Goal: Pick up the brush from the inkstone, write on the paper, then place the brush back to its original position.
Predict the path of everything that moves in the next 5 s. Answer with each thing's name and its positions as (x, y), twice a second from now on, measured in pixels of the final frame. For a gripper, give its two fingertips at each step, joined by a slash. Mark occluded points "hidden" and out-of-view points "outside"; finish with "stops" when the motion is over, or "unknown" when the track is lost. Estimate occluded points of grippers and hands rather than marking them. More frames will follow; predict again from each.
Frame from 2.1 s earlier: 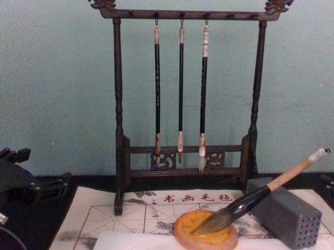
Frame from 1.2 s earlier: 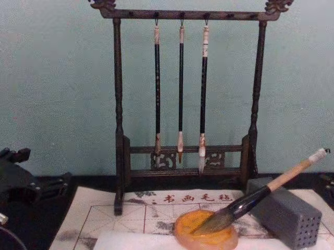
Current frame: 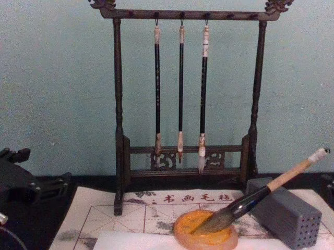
large calligraphy brush with wooden handle: (259, 195) (259, 195) (259, 195) (259, 195) (259, 195) (259, 195) (259, 195) (259, 195) (259, 194) (259, 191) (260, 178)
right gripper: (329, 192)/(323, 178) (321, 169)/(331, 174) (308, 159)/(328, 174) (296, 153)/(320, 177) (290, 149)/(314, 176) (286, 149)/(311, 176) (281, 149)/(307, 176) (282, 153)/(303, 174) (286, 158)/(300, 172) (288, 157)/(298, 165) (288, 140)/(298, 148)

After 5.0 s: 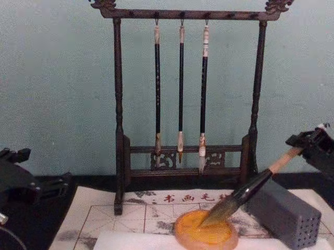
large calligraphy brush with wooden handle: (260, 179) (258, 169) (264, 169) (271, 169) (274, 162) (275, 151) (277, 145) (285, 166) (293, 179) (300, 187) (312, 190)
right gripper: (289, 141)/(298, 149) (283, 126)/(294, 133) (287, 124)/(298, 131) (291, 122)/(301, 129) (293, 112)/(303, 120) (295, 99)/(304, 106) (297, 90)/(306, 97) (304, 105)/(313, 110) (310, 117)/(319, 122) (316, 127)/(324, 132) (326, 132)/(331, 137)

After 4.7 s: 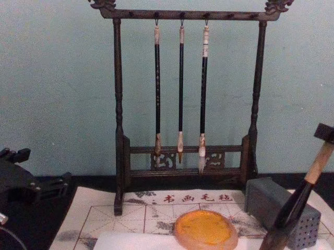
large calligraphy brush with wooden handle: (303, 191) (318, 190) (314, 174) (304, 157) (279, 145) (264, 158) (259, 171) (257, 179) (258, 182) (258, 187) (259, 190)
right gripper: (318, 131)/(327, 136) (332, 132)/(333, 137) (330, 115)/(333, 120) (325, 98)/(331, 104) (306, 93)/(315, 100) (291, 112)/(301, 120) (285, 127)/(296, 136) (283, 137)/(294, 146) (285, 143)/(295, 151) (284, 147)/(296, 157) (283, 147)/(299, 162)

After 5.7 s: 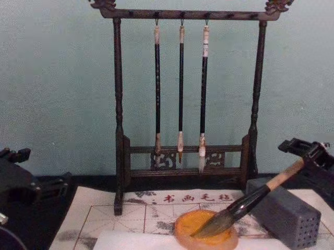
right gripper: (281, 147)/(303, 169) (279, 143)/(306, 172) (280, 141)/(309, 175) (292, 149)/(316, 178) (297, 163)/(323, 180) (289, 181)/(324, 180) (283, 203)/(318, 190) (282, 207)/(317, 192) stops

